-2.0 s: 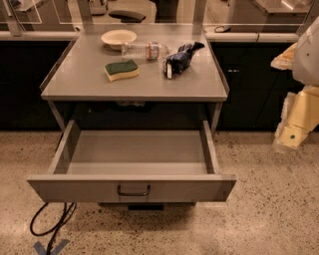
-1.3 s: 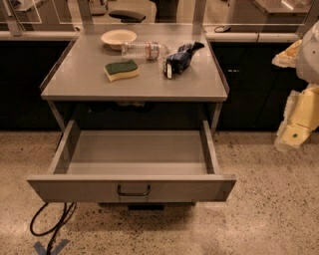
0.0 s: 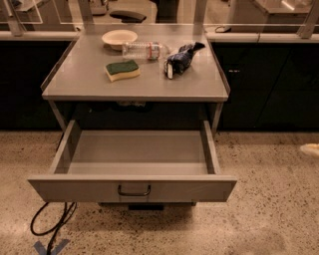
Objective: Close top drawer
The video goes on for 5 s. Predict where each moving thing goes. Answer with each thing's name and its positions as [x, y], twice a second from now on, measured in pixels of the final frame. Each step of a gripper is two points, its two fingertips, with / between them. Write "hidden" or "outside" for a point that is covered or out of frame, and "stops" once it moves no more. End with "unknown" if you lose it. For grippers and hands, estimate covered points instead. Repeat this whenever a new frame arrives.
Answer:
robot gripper: [301, 148]/[317, 223] [298, 149]/[317, 224] [279, 164]/[314, 239] [267, 191]/[304, 253] [261, 208]/[298, 253] [244, 201]/[287, 253] [228, 194]/[277, 253] [227, 193]/[273, 253] [226, 190]/[266, 253] [224, 183]/[255, 253] [223, 175]/[244, 250]

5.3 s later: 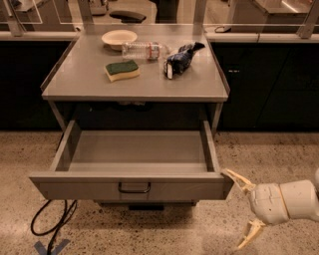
grey drawer with black handle: [136, 162] [136, 162] [136, 162] [136, 161] [137, 160] [137, 158] [137, 152] [137, 143] [138, 138] [139, 134] [139, 127]
robot gripper: [222, 170]/[237, 249] [226, 181]/[248, 253] [218, 181]/[242, 253] [208, 178]/[230, 253] [205, 179]/[226, 253] [201, 180]/[222, 251] [195, 174]/[214, 241] [187, 164]/[205, 228] [181, 158]/[198, 218] [177, 154]/[191, 211] [177, 150]/[189, 207]

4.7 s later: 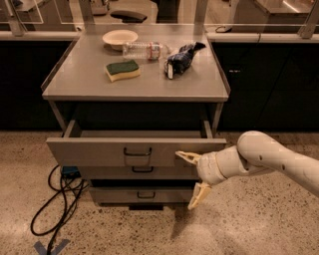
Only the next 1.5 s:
grey drawer with black handle: [139, 133] [140, 127] [140, 124] [140, 121]
robot gripper: [175, 153]/[189, 209] [177, 148]/[189, 201] [178, 142]/[189, 190] [178, 138]/[189, 186]

